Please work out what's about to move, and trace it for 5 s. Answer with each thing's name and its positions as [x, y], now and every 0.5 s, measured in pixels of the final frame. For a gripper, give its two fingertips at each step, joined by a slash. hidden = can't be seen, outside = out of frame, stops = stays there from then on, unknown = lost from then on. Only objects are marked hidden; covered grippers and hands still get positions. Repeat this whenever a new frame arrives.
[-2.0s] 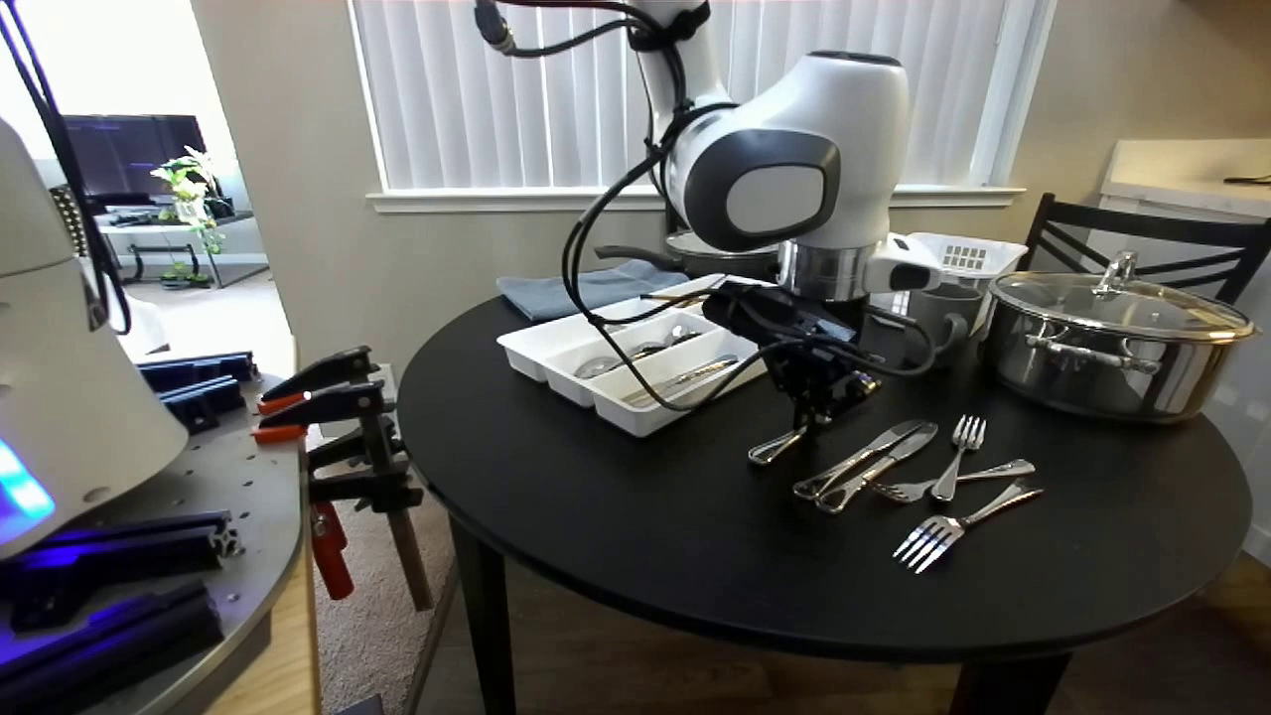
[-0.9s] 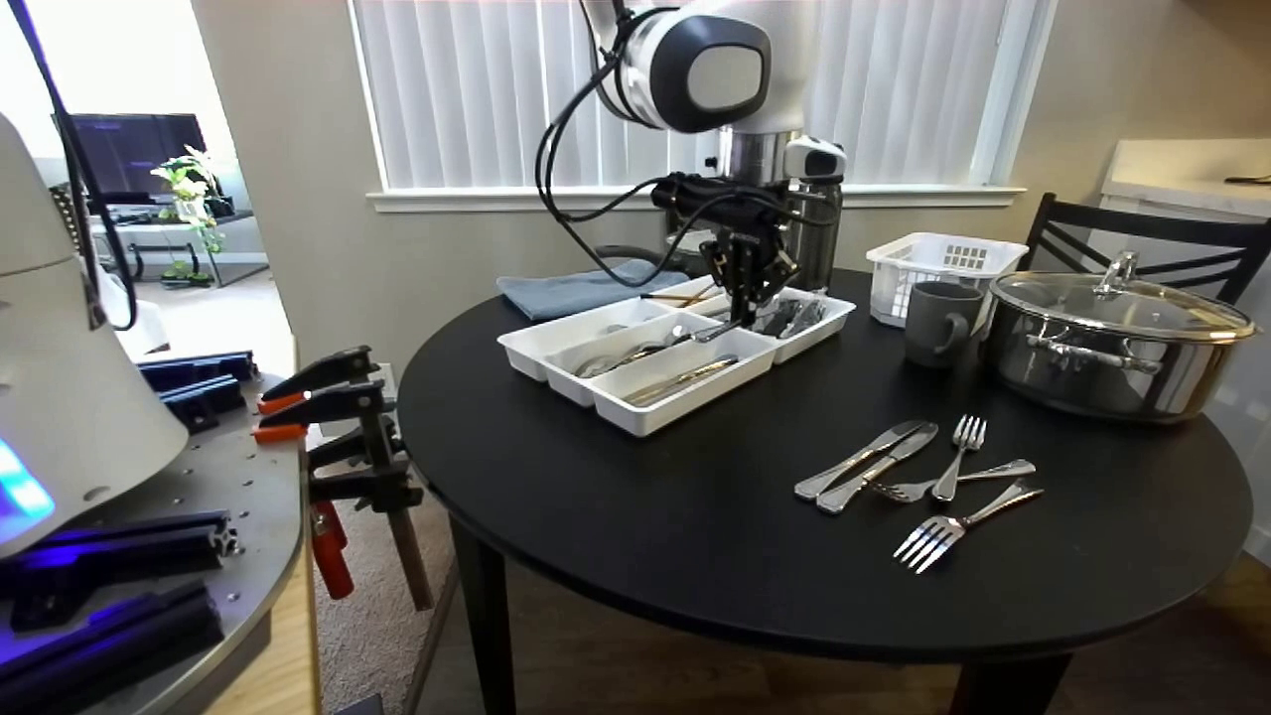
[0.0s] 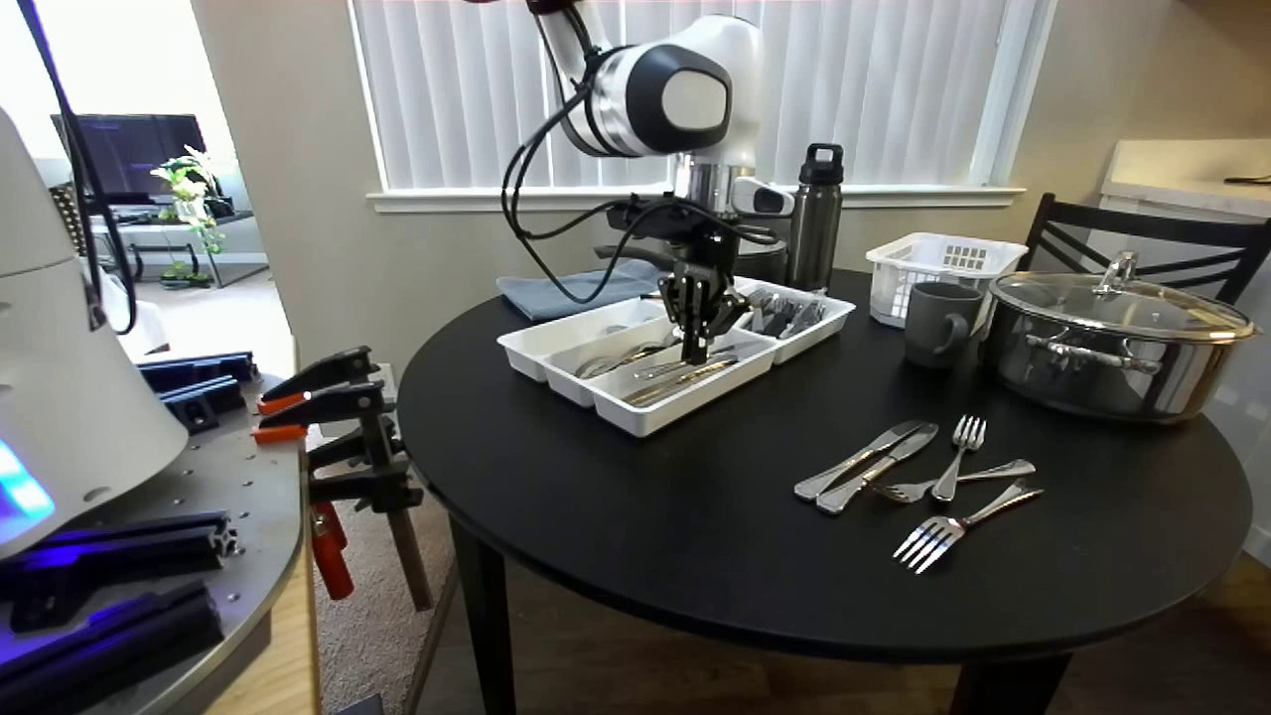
gripper: [697, 364]/[691, 362] [704, 369]/[678, 358] [783, 358]/[727, 341] [844, 406]/[781, 382] [844, 457]/[783, 422] [849, 449]/[788, 412] [862, 411]/[797, 375] [889, 424]/[816, 390] [875, 457]/[801, 420] [865, 474]/[793, 435] [844, 465]/[778, 424]

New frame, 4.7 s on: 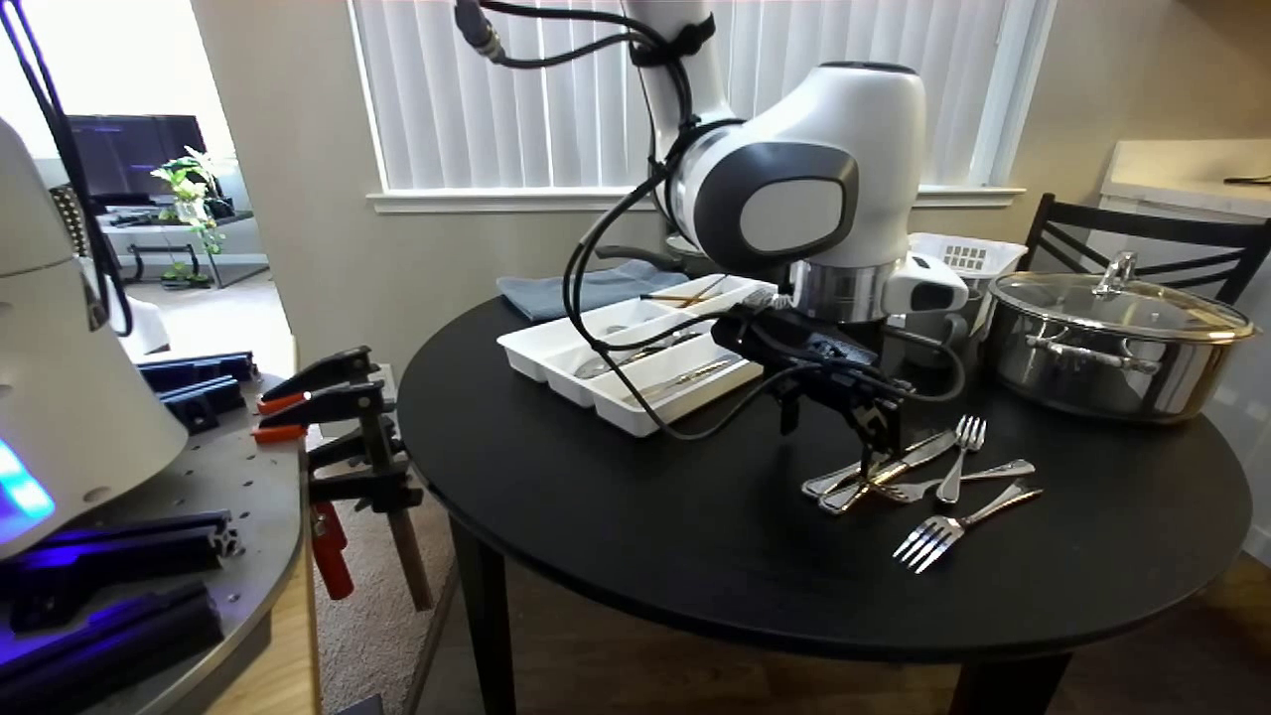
silver butter knife: [870, 459] [862, 451] [858, 447] [858, 447] [858, 447] [871, 454] [824, 414] [774, 371] [723, 328] [700, 345] [687, 366]
small silver fork: [959, 459] [959, 459] [961, 459] [965, 461] [969, 463] [993, 476] stops
gripper: [864, 473]/[792, 434] [838, 462]/[774, 421] [856, 481]/[796, 436] [852, 492]/[803, 446] [844, 480]/[815, 452] [839, 473]/[828, 462] [829, 434]/[818, 424] [806, 359]/[795, 351] [730, 336]/[720, 330] [691, 362]/[679, 355] [684, 380]/[667, 371]

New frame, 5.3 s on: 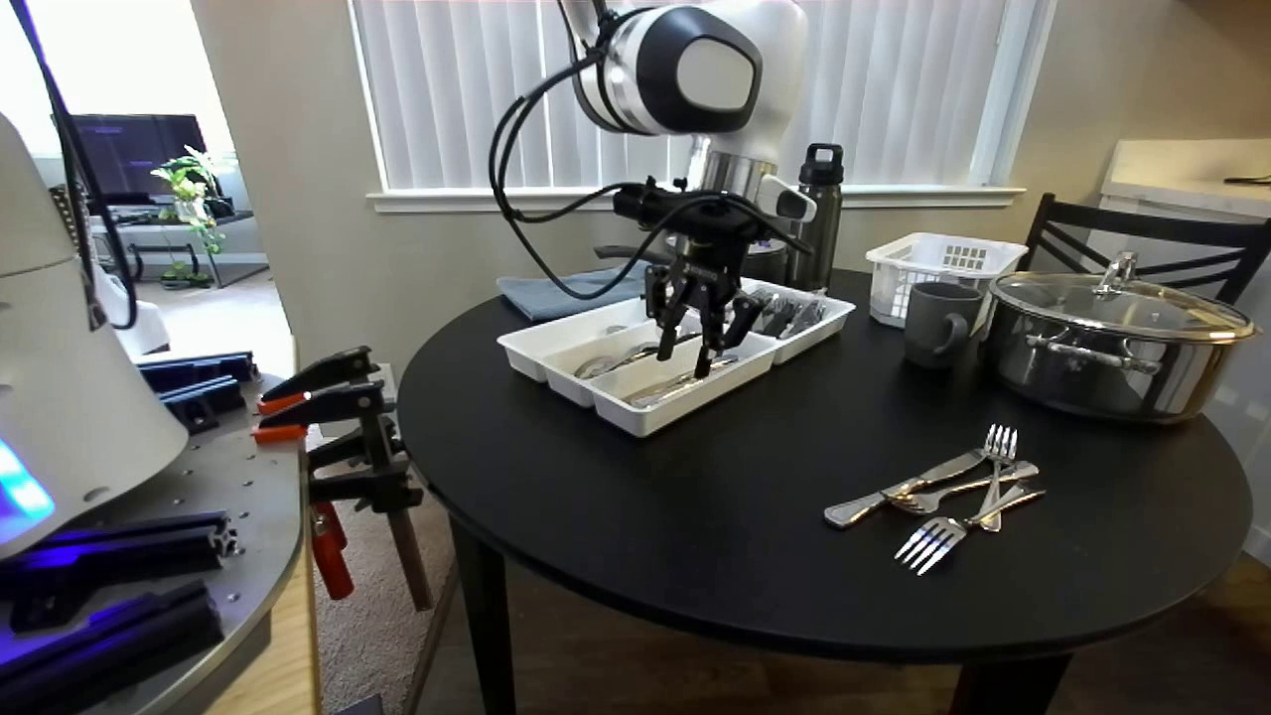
silver butter knife: [906, 487] [906, 487] [906, 487] [906, 487] [906, 487] [899, 482] [892, 476] [872, 469] [856, 465] stops
gripper: [699, 377]/[666, 362] [784, 372]/[716, 350] [832, 416]/[760, 390] [866, 484]/[795, 447] [899, 485]/[824, 447] [903, 493]/[835, 449] [902, 492]/[839, 445] [877, 471]/[823, 421] [885, 464]/[827, 417] [925, 445]/[852, 403] [894, 454]/[823, 409]

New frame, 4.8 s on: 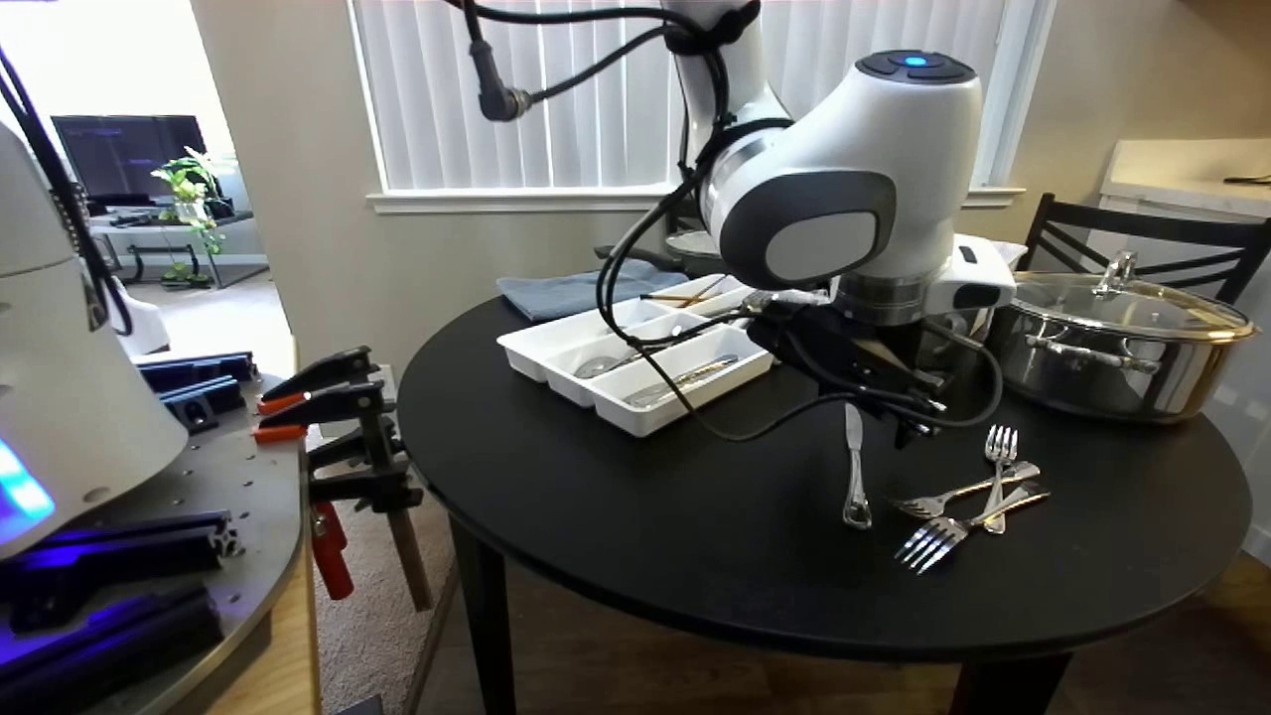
silver butter knife: [856, 465] [856, 465] [856, 465] [856, 465] [855, 465] [842, 459] [823, 447] stops
gripper: [900, 441]/[830, 397] [894, 465]/[817, 425] [900, 465]/[815, 438] [892, 468]/[808, 442] [875, 457]/[826, 443] [848, 445]/[837, 442] [840, 434]/[830, 432] [833, 380]/[823, 378] [829, 377]/[815, 373] [870, 404]/[810, 395] [871, 446]/[780, 435]

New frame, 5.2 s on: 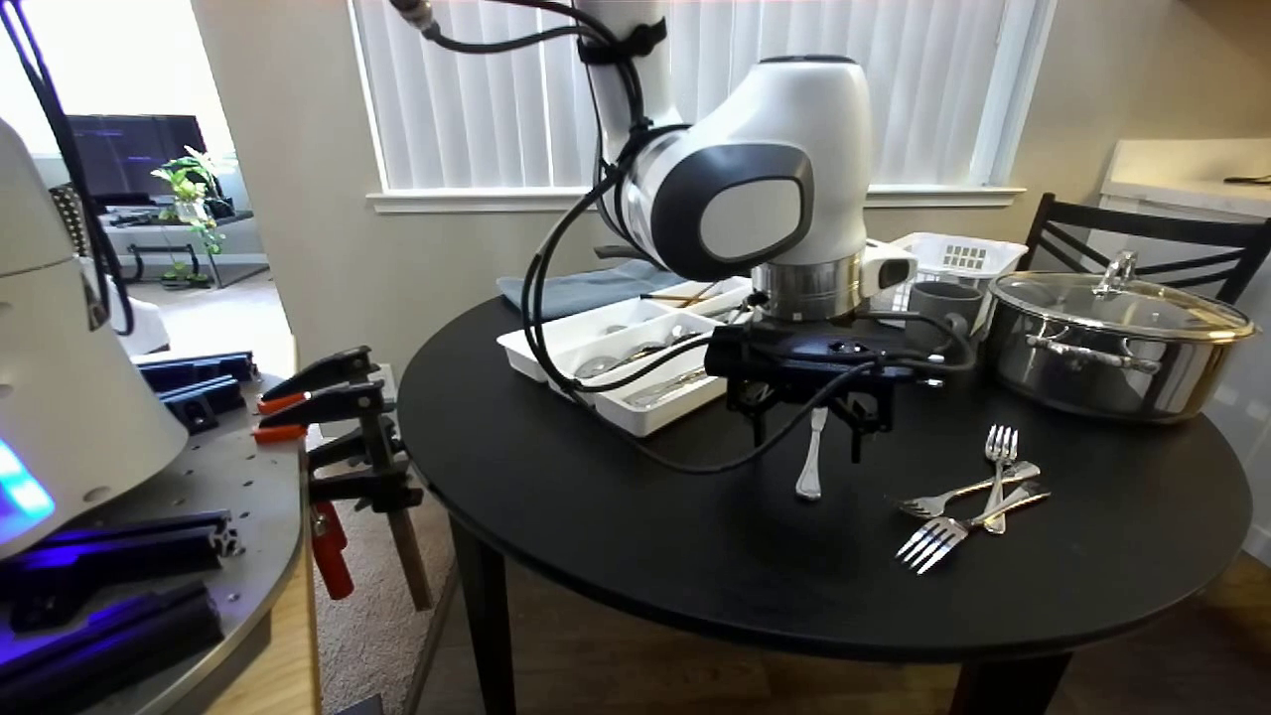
silver butter knife: [814, 443] [814, 443] [812, 439] [812, 403] [807, 353] [737, 326] [697, 339] [680, 370] [675, 381] stops
gripper: [853, 456]/[766, 442] [827, 465]/[771, 452] [815, 456]/[801, 452] [800, 438]/[790, 435] [825, 357]/[815, 354] [734, 331]/[727, 327] [685, 351]/[678, 346] [715, 346]/[687, 331] [821, 303]/[751, 290] [891, 388]/[805, 360] [928, 505]/[841, 454]

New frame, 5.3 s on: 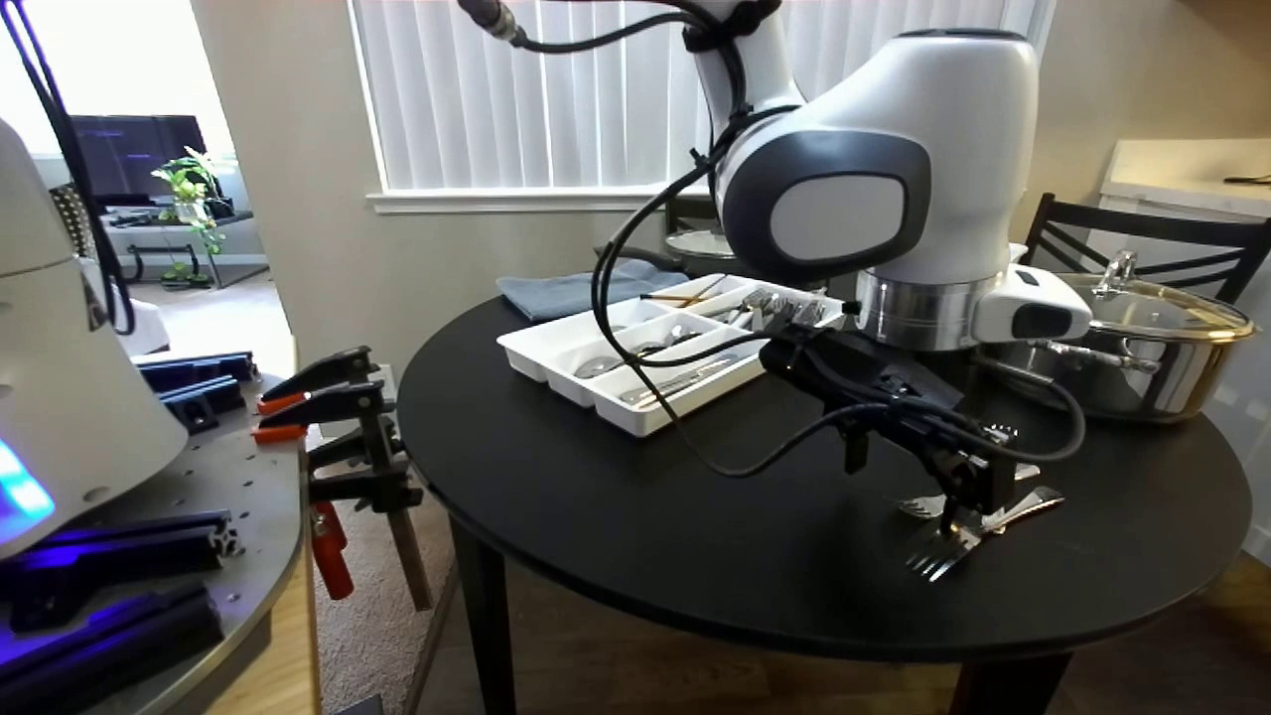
large silver fork: [983, 530] [988, 532] [993, 534] [995, 534] [985, 526] [975, 517] [969, 452] [955, 357] [795, 281] [710, 258] [651, 252]
gripper: [946, 528]/[859, 472] [978, 522]/[889, 462] [1000, 535]/[904, 472] [1040, 571]/[927, 504] [987, 581]/[911, 526] [969, 552]/[939, 531] [978, 526]/[948, 507] [963, 380]/[935, 371] [799, 287]/[781, 282] [679, 260]/[664, 254] [649, 266]/[631, 261]

